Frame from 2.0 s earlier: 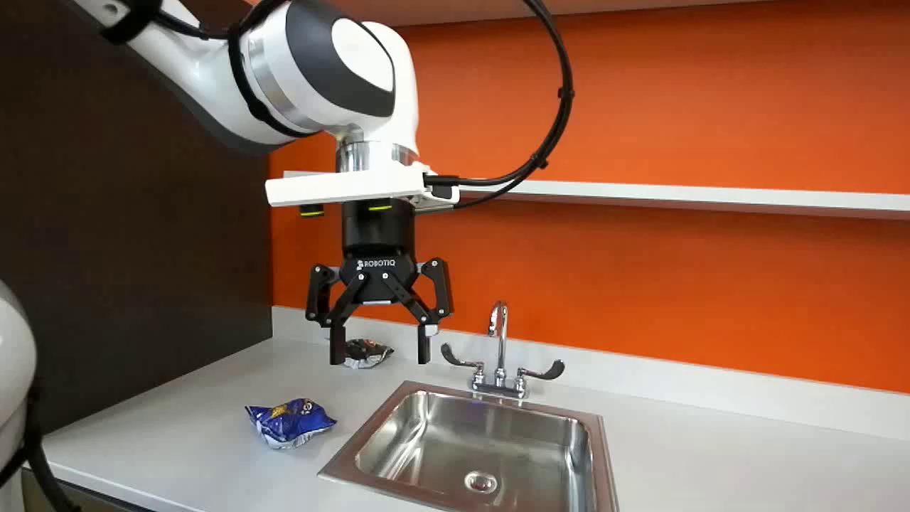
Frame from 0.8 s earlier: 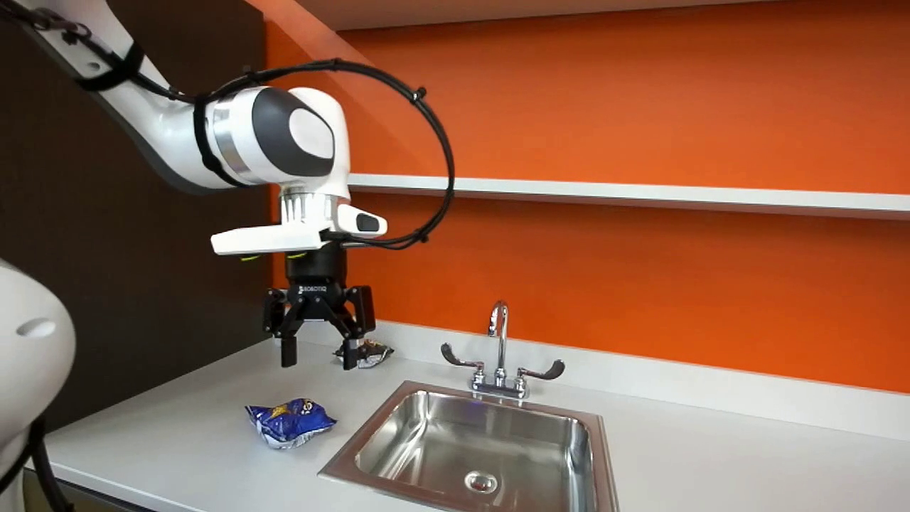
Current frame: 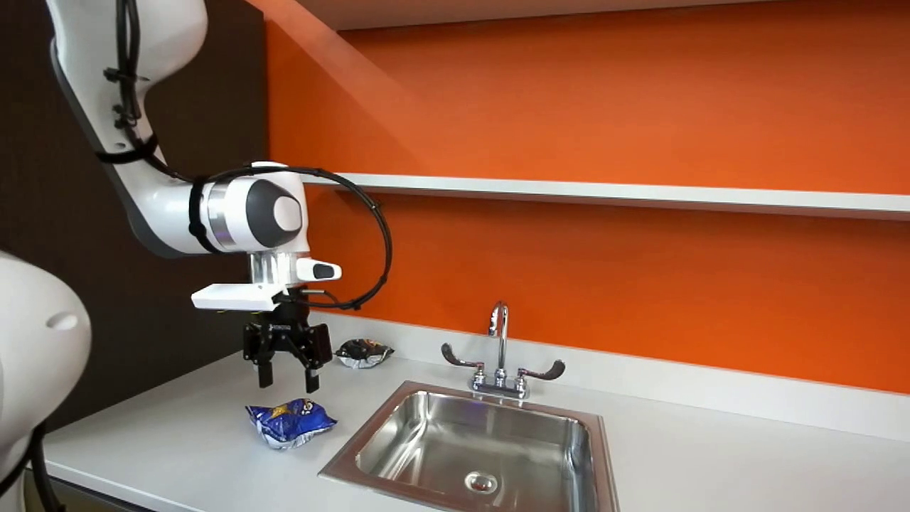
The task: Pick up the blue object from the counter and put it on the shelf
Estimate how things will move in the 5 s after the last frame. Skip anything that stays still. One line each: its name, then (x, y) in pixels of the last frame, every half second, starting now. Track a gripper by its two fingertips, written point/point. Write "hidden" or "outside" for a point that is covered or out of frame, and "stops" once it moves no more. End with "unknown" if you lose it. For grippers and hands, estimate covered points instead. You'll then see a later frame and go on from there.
blue chip bag: (290, 424) (290, 424) (290, 424) (290, 424) (290, 424) (290, 424) (294, 425) (298, 423) (304, 409) (299, 369) (290, 321)
gripper: (314, 390)/(268, 386) (317, 392)/(276, 386) (304, 396)/(265, 389) (302, 406)/(264, 397) (309, 410)/(272, 402) (317, 413)/(280, 404) (309, 418)/(293, 414) (304, 413)/(303, 413) (308, 403)/(308, 403) (316, 364)/(315, 364) (305, 334)/(305, 334)

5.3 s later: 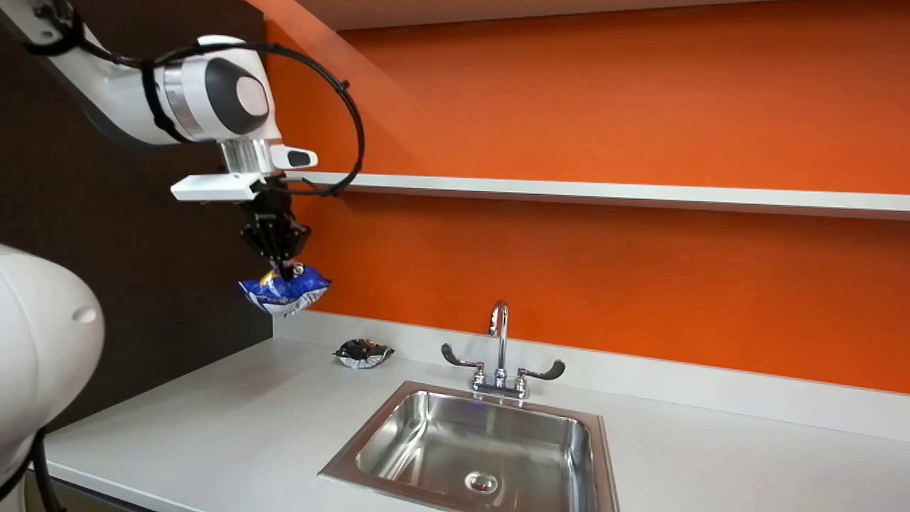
blue chip bag: (284, 289) (271, 204) (284, 157) (310, 144) (338, 142) (361, 141) (376, 154) (384, 163) stops
gripper: (290, 280)/(289, 280) (272, 187)/(272, 187) (283, 140)/(283, 141) (316, 129)/(315, 129) (339, 132)/(339, 132) (362, 132)/(362, 132) (380, 149)/(380, 149) (393, 146)/(378, 149) (399, 129)/(371, 138) (379, 133)/(349, 143) (340, 161)/(299, 166)

